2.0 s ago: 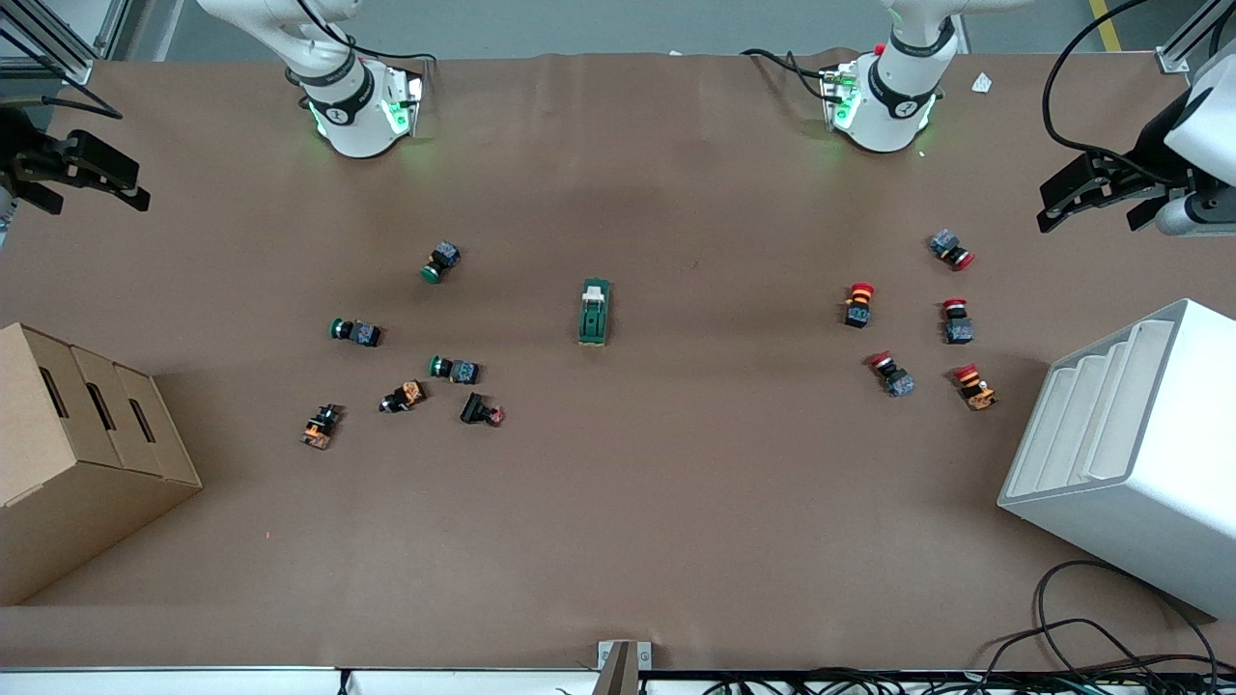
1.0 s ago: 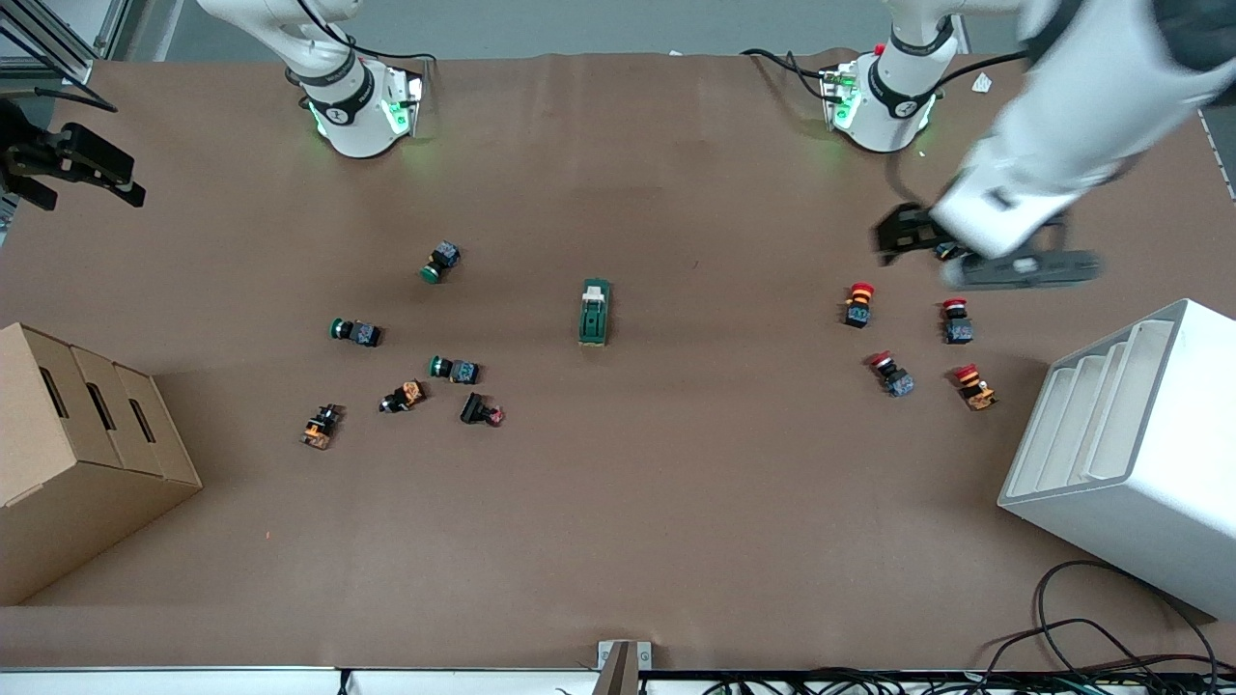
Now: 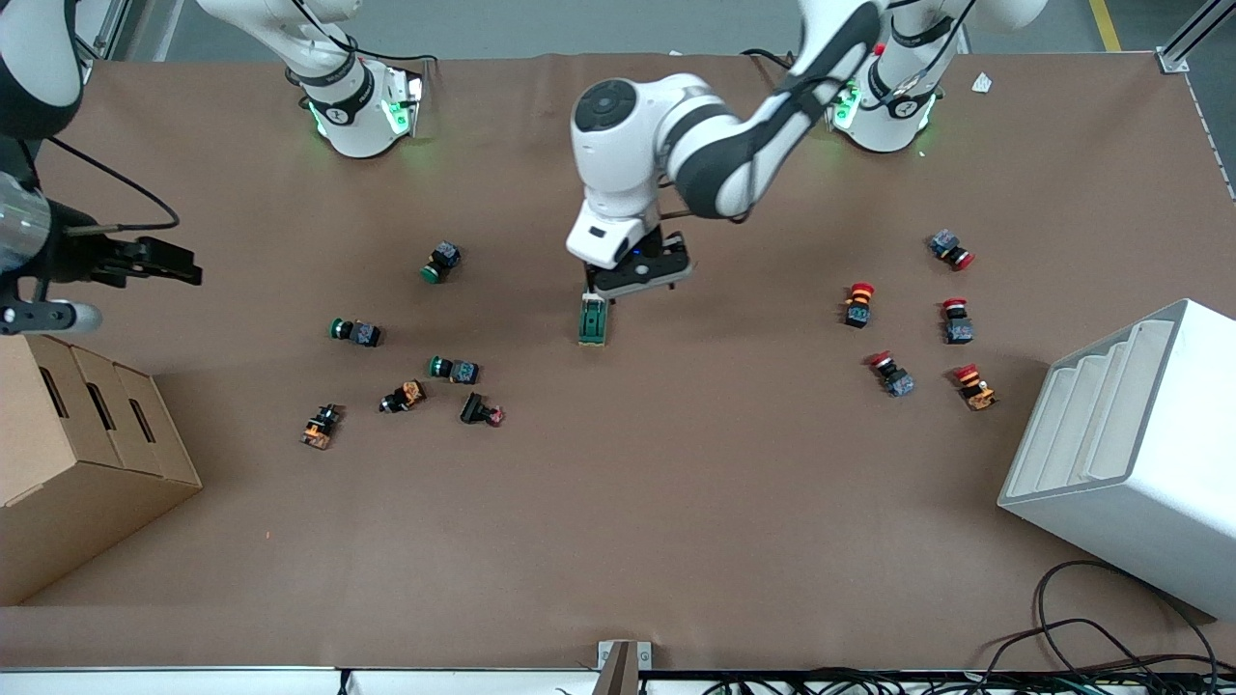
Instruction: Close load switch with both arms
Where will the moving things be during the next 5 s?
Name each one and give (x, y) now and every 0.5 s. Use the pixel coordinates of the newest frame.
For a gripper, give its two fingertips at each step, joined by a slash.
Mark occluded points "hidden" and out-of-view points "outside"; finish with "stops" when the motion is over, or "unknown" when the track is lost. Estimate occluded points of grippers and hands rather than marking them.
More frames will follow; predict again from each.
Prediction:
robot's left gripper: (614, 300)/(669, 286) (576, 293)/(624, 281) (567, 285)/(614, 279) (570, 290)/(617, 291) stops
robot's right gripper: (126, 279)/(196, 277) (237, 280)/(296, 287) (369, 283)/(422, 302) (480, 280)/(526, 301) (533, 292)/(576, 313) (569, 290)/(610, 309) (580, 290)/(619, 309) stops

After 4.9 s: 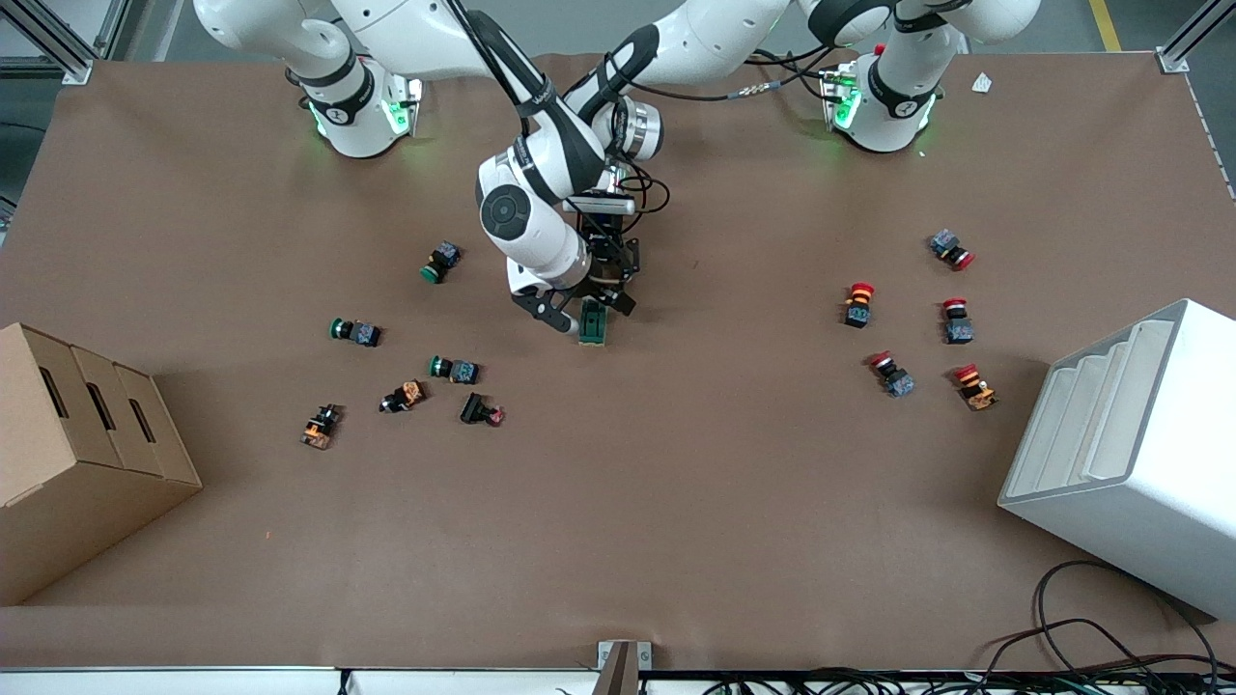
white lever of green load switch: hidden hidden (591, 309) (591, 319) (591, 325) (591, 330) stops
robot's left gripper: (574, 292)/(620, 295) (574, 292)/(620, 295) (574, 292)/(620, 295) (575, 292)/(621, 295) (575, 292)/(621, 295) (575, 292)/(621, 295) (575, 292)/(621, 294) (579, 294)/(625, 289) (578, 305)/(624, 291) (602, 327)/(658, 309) (685, 347)/(749, 325)
robot's right gripper: (589, 288)/(626, 310) (590, 289)/(626, 312) (589, 298)/(625, 322) (589, 312)/(624, 338) (589, 323)/(623, 349) (587, 340)/(622, 366) (562, 355)/(600, 381) (436, 367)/(489, 382) (246, 352)/(310, 349) (119, 341)/(192, 336) (72, 328)/(150, 326)

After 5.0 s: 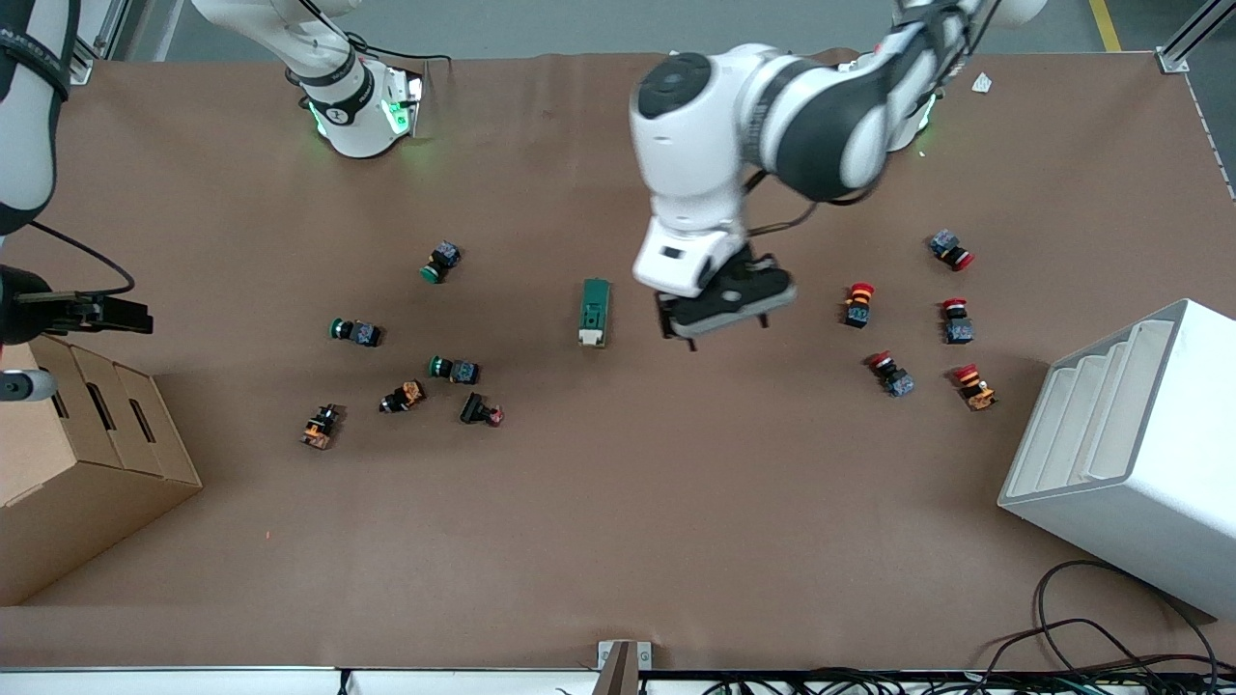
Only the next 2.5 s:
robot's left gripper: (695, 347)/(761, 325) (827, 343)/(902, 322) (950, 301)/(1029, 279) (1029, 280)/(1111, 271) (1038, 234)/(1121, 231) (1035, 223)/(1118, 222)
robot's right gripper: (68, 327)/(147, 325) (75, 317)/(152, 315) (52, 284)/(130, 280) (51, 249)/(132, 242) (59, 220)/(139, 213) (63, 201)/(144, 195)

